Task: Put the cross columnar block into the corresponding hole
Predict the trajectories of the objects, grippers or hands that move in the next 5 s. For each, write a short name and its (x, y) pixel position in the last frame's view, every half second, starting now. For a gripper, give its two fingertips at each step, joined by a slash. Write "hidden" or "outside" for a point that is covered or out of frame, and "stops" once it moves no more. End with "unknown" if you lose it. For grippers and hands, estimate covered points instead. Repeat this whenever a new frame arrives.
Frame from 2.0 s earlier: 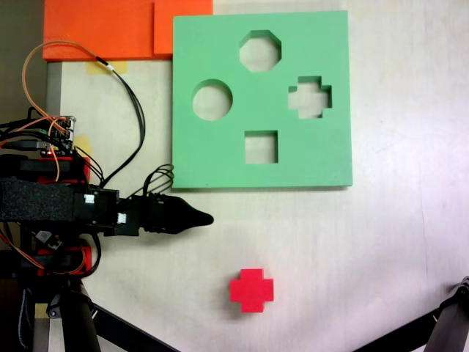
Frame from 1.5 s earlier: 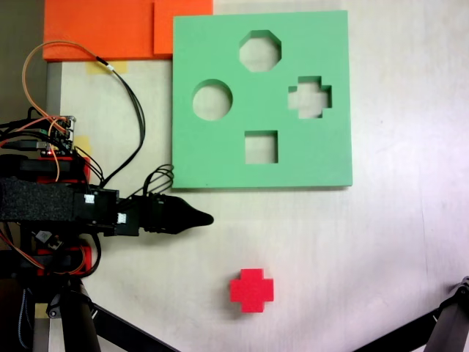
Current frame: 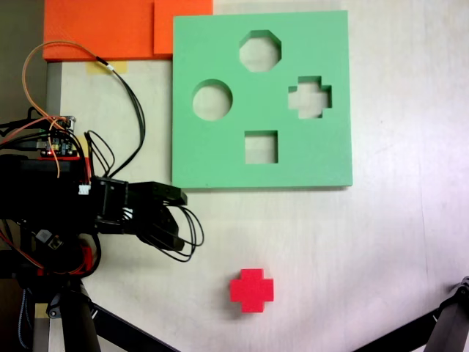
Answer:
red cross-shaped block: (252, 290) (252, 290) (252, 290) (252, 290) (254, 288) (253, 283) (250, 276) (252, 211) (259, 145) (290, 114) (298, 90)
black robot gripper: (183, 203)/(180, 246) (214, 222)/(204, 287) (247, 253)/(243, 318) (252, 264)/(247, 328) (254, 268)/(251, 313) (254, 267)/(251, 302) (250, 260)/(247, 294) (249, 192)/(244, 230) (253, 125)/(248, 168) (281, 95)/(278, 138) (289, 73)/(286, 116)

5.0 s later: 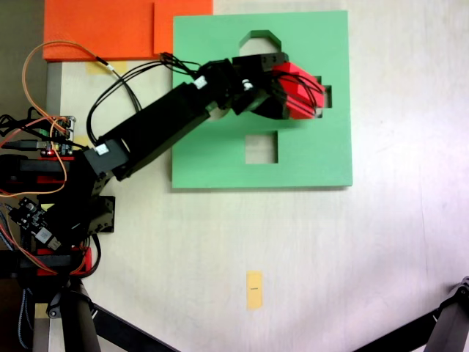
red cross-shaped block: (298, 90) (300, 87) (302, 87) (308, 90) (311, 87) (317, 87) (314, 87) (304, 80) (289, 79) (282, 87) (287, 92)
black robot gripper: (289, 73)/(286, 116) (292, 70)/(289, 112) (292, 70)/(291, 112) (296, 73)/(295, 114) (303, 70)/(302, 111) (316, 68)/(317, 109) (304, 68)/(304, 110) (293, 62)/(291, 104) (278, 61)/(276, 103) (274, 70)/(273, 109) (284, 73)/(285, 113)

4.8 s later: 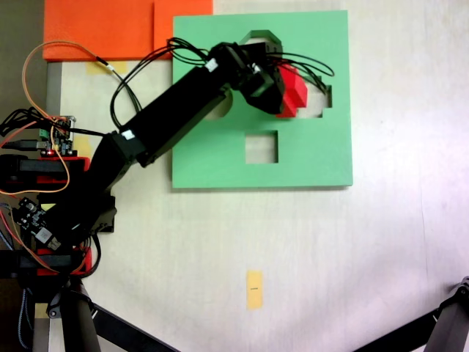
red cross-shaped block: (284, 91) (290, 94) (303, 87) (307, 89) (312, 90) stops
black robot gripper: (279, 73)/(279, 111) (292, 74)/(295, 115) (305, 69)/(309, 110) (309, 70)/(314, 111) (314, 71)/(319, 113) (311, 73)/(314, 114) (309, 70)/(314, 114) (282, 87)/(292, 131) (255, 104)/(271, 148) (232, 132)/(251, 172) (230, 206)/(237, 219)

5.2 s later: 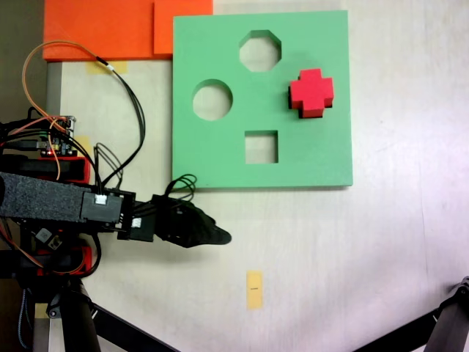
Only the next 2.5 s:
black robot gripper: (229, 236)/(231, 238) (211, 227)/(213, 228) (211, 218)/(213, 219) (212, 214)/(213, 213) stops

